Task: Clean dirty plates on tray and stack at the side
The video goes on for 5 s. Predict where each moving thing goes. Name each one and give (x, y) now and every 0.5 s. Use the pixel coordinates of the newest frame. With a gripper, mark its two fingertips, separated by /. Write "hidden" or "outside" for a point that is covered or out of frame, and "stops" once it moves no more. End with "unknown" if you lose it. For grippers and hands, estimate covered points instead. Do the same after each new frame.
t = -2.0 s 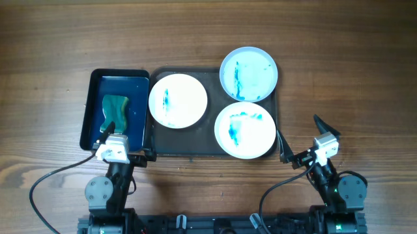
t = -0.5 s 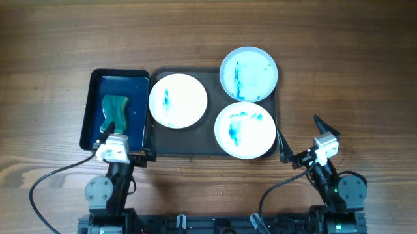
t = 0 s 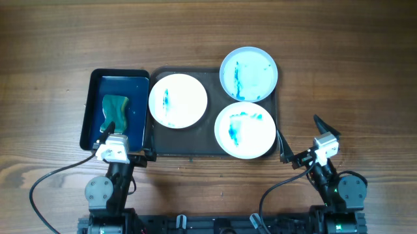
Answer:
robot's left gripper: (114, 123)/(149, 126) (114, 123)/(149, 126) (117, 122)/(152, 127) (118, 115)/(151, 118) (110, 79)/(145, 73) (117, 86)/(150, 79) (89, 106)/(120, 89) (83, 114)/(114, 97) (82, 111)/(113, 95) (86, 109)/(112, 97) (101, 116)/(122, 108)
robot's right gripper: (279, 131)/(313, 116) (279, 131)/(313, 116) (279, 131)/(314, 115) (277, 131)/(310, 113) (273, 93)/(302, 76) (254, 82)/(277, 77) (210, 87)/(222, 84) (206, 98)/(213, 97) (204, 104)/(208, 104) stops

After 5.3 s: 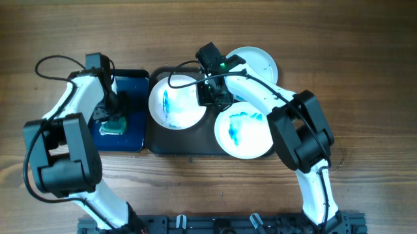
green sponge: (115, 116) (118, 110) (134, 113) (154, 118) (173, 124) (175, 115) (182, 107) (176, 104) (178, 102) (183, 100) (171, 99)
white plate with small blue streak: (178, 102) (178, 102) (178, 105) (179, 109) (180, 113) (180, 105) (182, 99) stops
robot's left gripper: (111, 118)/(128, 114) (119, 120)/(119, 120) (151, 92)/(151, 92) (171, 103)/(171, 102) (178, 127)/(178, 127) (176, 108)/(176, 108) (188, 104)/(188, 104) (174, 97)/(174, 97) (193, 104)/(193, 104) (174, 101)/(174, 101) (180, 119)/(180, 119)

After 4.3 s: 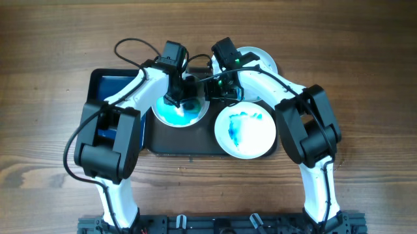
green sponge: (188, 101) (176, 100) (164, 99) (152, 98) (126, 100) (106, 101) (108, 100) (125, 95) (145, 88) stops
white plate with small blue streak: (180, 100) (181, 100) (181, 101) (181, 101) (186, 92) (188, 86) (184, 88) (238, 70) (309, 83) (308, 98) (307, 98)
robot's left gripper: (191, 98)/(191, 98) (170, 116)/(170, 115) (195, 102)/(196, 102) (153, 96)/(153, 96) (100, 96)/(101, 96) (103, 96)/(103, 96) (103, 95)/(103, 95) (124, 90)/(124, 90) (144, 83)/(144, 83) stops
robot's right gripper: (207, 100)/(207, 100) (206, 101)/(206, 101) (207, 99)/(208, 99) (207, 100)/(207, 100) (214, 91)/(214, 91) (207, 81)/(207, 81) (192, 90)/(193, 90) (275, 56)/(275, 56) (346, 108)/(346, 108) (316, 106)/(325, 112) (280, 127)/(290, 130)

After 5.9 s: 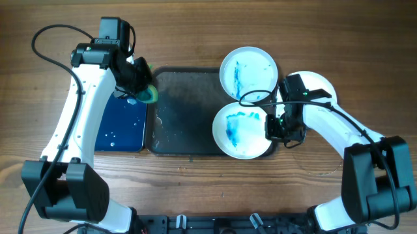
green sponge: (146, 89) (146, 90) (146, 90) (146, 92) (163, 109) (172, 124) (170, 111) (185, 122) (177, 121) (169, 121) (192, 115)
white plate with large blue smear: (243, 131) (193, 117) (181, 116) (180, 117) (180, 114) (181, 113) (180, 110) (180, 114) (180, 115) (179, 116) (182, 113)
robot's left gripper: (144, 85)/(144, 85) (144, 86)/(144, 86) (144, 86)/(144, 86) (144, 87)/(144, 87) (161, 104)/(161, 104) (171, 122)/(171, 122) (166, 106)/(166, 106) (188, 119)/(188, 119) (190, 125)/(190, 125) (157, 119)/(158, 119) (192, 109)/(192, 109)
robot's right gripper: (270, 139)/(271, 140) (218, 117)/(218, 117) (199, 113)/(214, 111) (206, 107)/(210, 106) (209, 113)/(209, 113) stops

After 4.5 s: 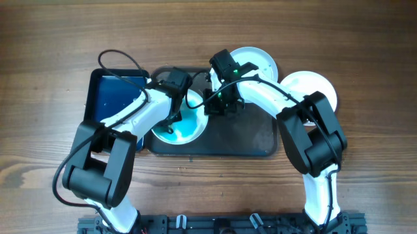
green sponge: (169, 121) (192, 115) (175, 122) (162, 107) (149, 93) (150, 91) (151, 92) (151, 93) (151, 95) (151, 97) (152, 99)
white plate with large blue smear: (179, 116) (182, 113) (182, 118) (188, 114) (194, 111) (210, 93) (220, 86) (240, 84) (293, 81) (313, 84) (311, 89)
robot's left gripper: (157, 119)/(158, 119) (192, 109)/(192, 109) (176, 121)/(176, 121) (165, 108)/(165, 108) (140, 86)/(140, 86) (146, 87)/(146, 87) (146, 87)/(146, 87) (146, 88)/(146, 88) (146, 91)/(146, 90) stops
robot's right gripper: (206, 114)/(207, 114) (209, 113)/(209, 113) (208, 114)/(208, 114) (208, 113)/(208, 113) (217, 113)/(217, 113) (246, 90)/(247, 90) (247, 82)/(247, 82) (236, 90)/(237, 90) (328, 75)/(328, 75) (338, 108)/(339, 109) (293, 65)/(311, 70)

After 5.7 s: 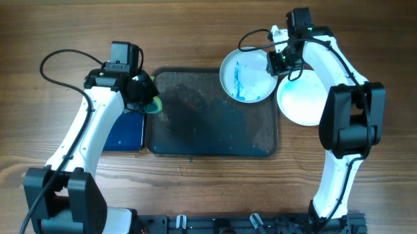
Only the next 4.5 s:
green sponge: (152, 101) (152, 101) (154, 103) (156, 104) (164, 112) (176, 122) (183, 120) (181, 115) (185, 114) (191, 120)
pale blue plate with blue streak: (248, 75) (242, 80) (212, 101) (194, 113) (192, 113) (189, 113) (188, 112) (187, 112) (186, 115) (186, 119)
robot's left gripper: (147, 97)/(147, 97) (147, 97)/(147, 97) (150, 98)/(151, 98) (154, 99)/(154, 99) (157, 100)/(157, 100) (175, 120)/(175, 120) (187, 108)/(187, 108) (204, 116)/(205, 116) (169, 116)/(169, 116) (173, 116)/(173, 116)
robot's right gripper: (269, 69)/(278, 67) (273, 71)/(273, 71) (234, 106)/(234, 106) (221, 112)/(226, 112) (215, 117)/(216, 117) (215, 117)/(215, 117) (216, 114)/(216, 114) (215, 117)/(215, 117) stops

